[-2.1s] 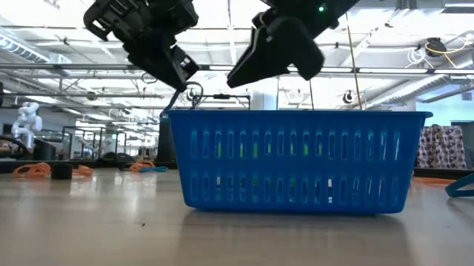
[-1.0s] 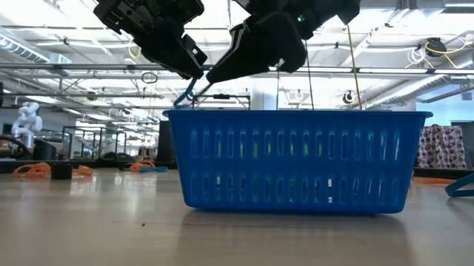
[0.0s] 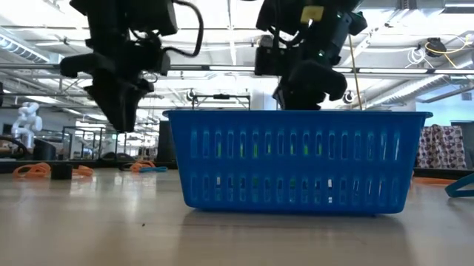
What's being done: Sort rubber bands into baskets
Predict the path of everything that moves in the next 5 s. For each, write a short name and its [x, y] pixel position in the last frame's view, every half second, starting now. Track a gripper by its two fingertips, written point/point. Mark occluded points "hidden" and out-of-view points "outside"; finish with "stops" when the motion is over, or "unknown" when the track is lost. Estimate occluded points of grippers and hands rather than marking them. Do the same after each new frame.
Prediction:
blue rubber band: [462, 186] [462, 186] [462, 186] [462, 186] [462, 186] [462, 186] [462, 187] [459, 186] [427, 147] [354, 94] [278, 98]
robot's left gripper: [129, 133]/[120, 133] [117, 140]/[108, 142] [137, 98]/[131, 97] [135, 93]/[130, 92] [134, 102]/[128, 101] stops
robot's right gripper: [278, 143]/[278, 143] [285, 146]/[285, 146] [276, 119]/[277, 119] [322, 98]/[319, 105] [448, 100]/[427, 112] [459, 166]/[460, 166] [473, 178]/[471, 179] outside [440, 155]/[440, 155] [321, 86]/[321, 86] [265, 97]/[266, 97]

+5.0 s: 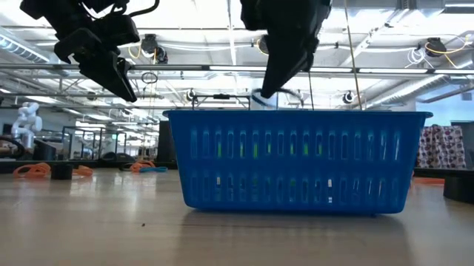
robot's left gripper: [135, 102]/[130, 100] [135, 102]/[130, 100] [162, 98]/[159, 96] [182, 68]/[181, 63] [195, 87]/[195, 84] stops
robot's right gripper: [265, 97]/[266, 97] [270, 104]/[272, 105] [326, 106]/[326, 105] [349, 136]/[353, 135] [363, 163]/[368, 162] [365, 169]/[370, 168] [369, 173]/[370, 173] [361, 157]/[361, 157] [370, 175]/[378, 175] [371, 176]/[372, 176] [356, 156]/[356, 156]

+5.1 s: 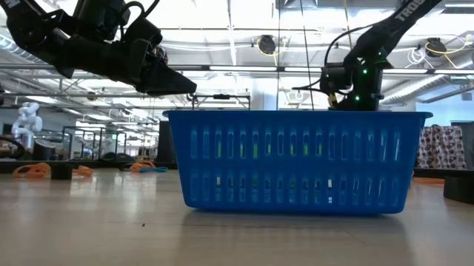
blue rubber band: hidden hidden hidden hidden [319, 105] [295, 109] hidden hidden hidden hidden hidden
robot's left gripper: [196, 90]/[196, 87] [195, 90]/[196, 87] [196, 89]/[196, 87] [196, 90]/[196, 87] [193, 98]/[193, 97] [182, 115]/[184, 117] [162, 140]/[167, 141] [163, 154]/[168, 156] [162, 168]/[167, 171] [162, 170]/[167, 173] [159, 168]/[163, 171]
robot's right gripper: [358, 157]/[358, 157] [355, 169]/[364, 170] [359, 182]/[364, 182] [340, 150]/[340, 150] [315, 108]/[315, 108] [283, 111]/[283, 111] [272, 138]/[272, 138] [272, 137]/[274, 140] [273, 135]/[276, 140] [277, 117]/[280, 124] [277, 115]/[280, 121]

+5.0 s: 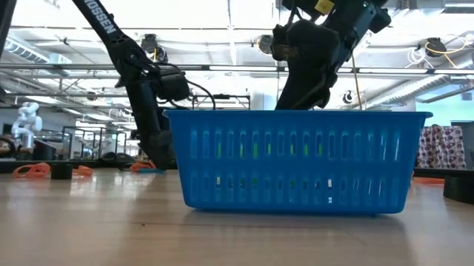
blue rubber band: [152, 170] [151, 170] [151, 170] [163, 162] [170, 157] hidden hidden hidden hidden hidden hidden
robot's left gripper: [159, 167]/[164, 169] [157, 161]/[161, 162] [155, 172]/[158, 173] [166, 165]/[166, 165] [205, 125]/[205, 125] [215, 109]/[215, 109] [218, 108]/[218, 108] [213, 117]/[209, 113] [181, 115]/[173, 111] [174, 122]/[167, 118] [189, 80]/[172, 72]
robot's right gripper: [277, 115]/[280, 121] [278, 113]/[281, 119] [279, 113]/[282, 119] [274, 112]/[277, 118] [218, 105]/[222, 107] [217, 105]/[223, 105] [220, 106]/[221, 106] [235, 122]/[235, 122] [274, 126]/[274, 126] [291, 132]/[294, 136] [334, 120]/[337, 119]

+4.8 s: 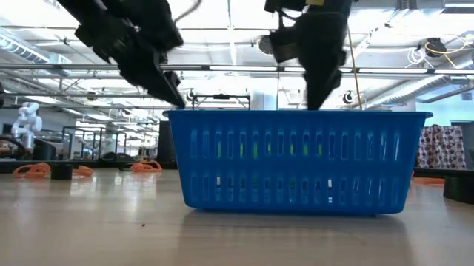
blue rubber band: hidden hidden hidden hidden hidden hidden hidden [309, 75] [264, 109] hidden hidden
robot's left gripper: [183, 106]/[174, 99] [189, 72]/[171, 63] [195, 91]/[178, 83] [202, 80]/[186, 71] [202, 81]/[186, 72] [170, 104]/[161, 99] [152, 125]/[148, 127] [158, 119]/[157, 121] [165, 112]/[165, 115] stops
robot's right gripper: [311, 111]/[313, 116] [371, 139]/[374, 139] outside outside outside outside outside [290, 64]/[290, 64] [268, 119]/[269, 118] [272, 140]/[274, 139] [291, 139]/[292, 136]

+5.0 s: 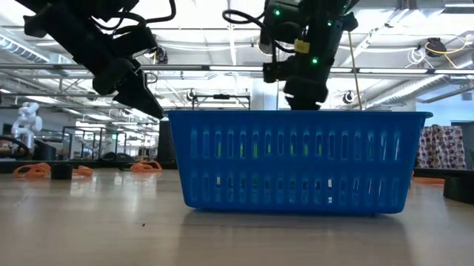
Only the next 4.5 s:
robot's left gripper: [163, 114]/[163, 117] [163, 114]/[163, 117] [164, 114]/[163, 117] [164, 113]/[164, 116] [185, 93]/[184, 95] [188, 94]/[189, 92] [189, 91]/[190, 90] [188, 96]/[188, 95] stops
robot's right gripper: [291, 139]/[292, 136] [291, 148]/[296, 147] [299, 176]/[305, 175] [302, 174]/[303, 174] [285, 142]/[285, 142] [272, 117]/[272, 117] [266, 133]/[266, 133] [264, 128]/[264, 128] [270, 118]/[270, 118] [269, 120]/[269, 120]

